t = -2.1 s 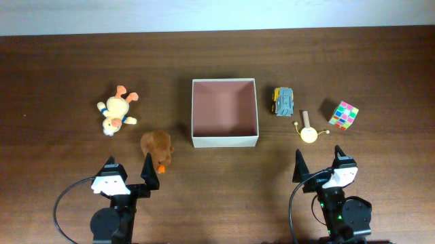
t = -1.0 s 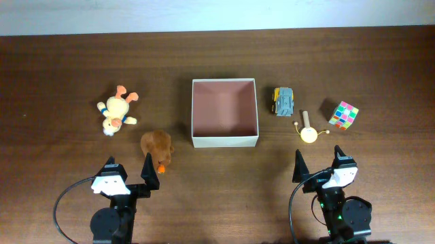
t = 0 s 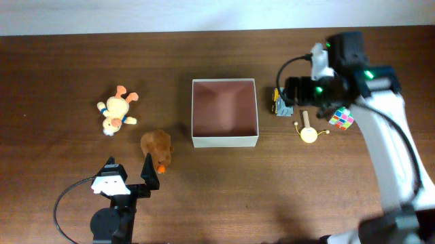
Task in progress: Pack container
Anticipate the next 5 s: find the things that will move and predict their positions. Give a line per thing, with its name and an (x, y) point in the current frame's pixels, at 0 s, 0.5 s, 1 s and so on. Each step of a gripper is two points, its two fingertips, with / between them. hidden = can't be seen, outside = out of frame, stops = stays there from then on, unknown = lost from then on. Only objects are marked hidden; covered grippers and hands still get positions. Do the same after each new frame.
grey and yellow toy truck: (283, 102) (283, 102) (283, 102) (283, 102) (286, 102) (288, 101) (287, 89) (278, 83) (247, 90) (216, 97) (210, 101)
robot's right gripper: (283, 95)/(316, 95) (276, 91)/(306, 92) (272, 102)/(300, 102) (272, 107)/(297, 106) (275, 107)/(295, 106) (277, 108)/(294, 107) (281, 91)/(297, 91) (260, 87)/(276, 85) (215, 101)/(230, 96) (201, 100)/(219, 97) (202, 104)/(219, 102)

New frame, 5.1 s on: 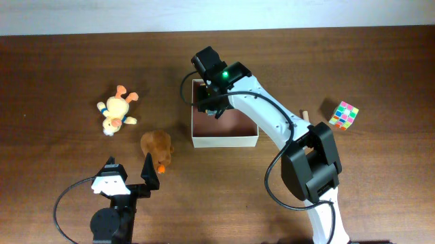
robot's right gripper: (202, 104)/(219, 103) (200, 109)/(217, 107) (197, 109)/(218, 107) (197, 98)/(215, 95) (213, 114)/(223, 112) (213, 126)/(222, 124) (205, 119)/(214, 117) (203, 117)/(212, 115) (206, 121)/(217, 118) (206, 118)/(218, 114) (222, 98)/(247, 91)

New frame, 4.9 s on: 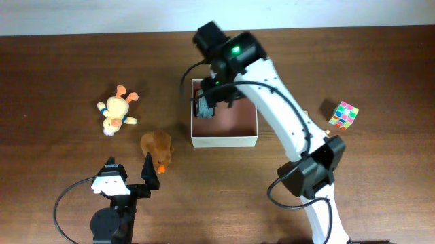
robot's right gripper: (212, 102)/(234, 95) (283, 68)/(319, 70) (344, 98)/(376, 113) (334, 99)/(363, 113) (326, 113)/(354, 124) (331, 109)/(357, 118) (330, 110)/(356, 119) (331, 113)/(353, 120) (333, 116)/(350, 121) (334, 109)/(351, 115) (337, 99)/(358, 103)

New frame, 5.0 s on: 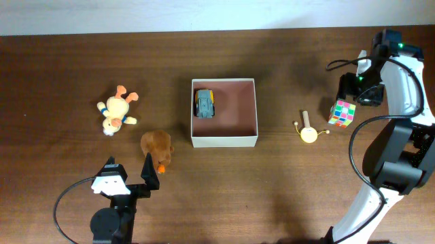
multicoloured puzzle cube: (342, 114) (342, 114) (341, 114) (339, 114) (336, 115) (325, 97) (270, 88) (238, 95) (234, 100) stops
robot's right gripper: (337, 98)/(357, 103) (333, 104)/(354, 108) (327, 110)/(347, 114) (328, 114)/(343, 117) (325, 118)/(340, 121) (311, 94)/(324, 98) (255, 82)/(265, 81) (220, 100)/(234, 94) (222, 106)/(238, 103) (228, 101)/(244, 99) (230, 97)/(248, 95)

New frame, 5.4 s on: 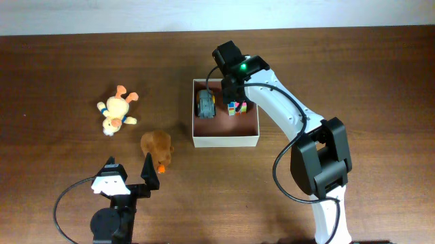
multicoloured puzzle cube: (237, 102) (237, 102) (237, 102) (238, 102) (244, 101) stops
robot's right gripper: (232, 96)/(250, 94) (228, 99)/(231, 99) (221, 99)/(224, 99) (221, 101)/(224, 100) (229, 98)/(232, 97) (228, 97)/(231, 96) (216, 87)/(233, 81) (259, 88)/(284, 83) (306, 72)/(339, 71) (320, 109)/(353, 111) (301, 115)/(331, 117)

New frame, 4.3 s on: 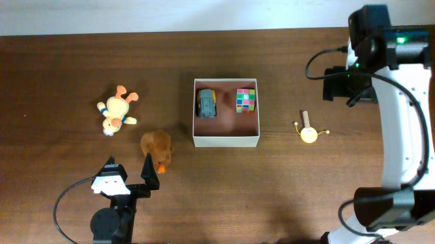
robot's right gripper: (328, 97)/(362, 99) (305, 116)/(337, 118) (300, 110)/(330, 109) (299, 121)/(322, 119) (302, 124)/(313, 123) (305, 124)/(310, 123) (306, 126)/(309, 126) (303, 110)/(312, 110) (302, 114)/(311, 114) (300, 123)/(308, 122) (303, 122)/(306, 122)

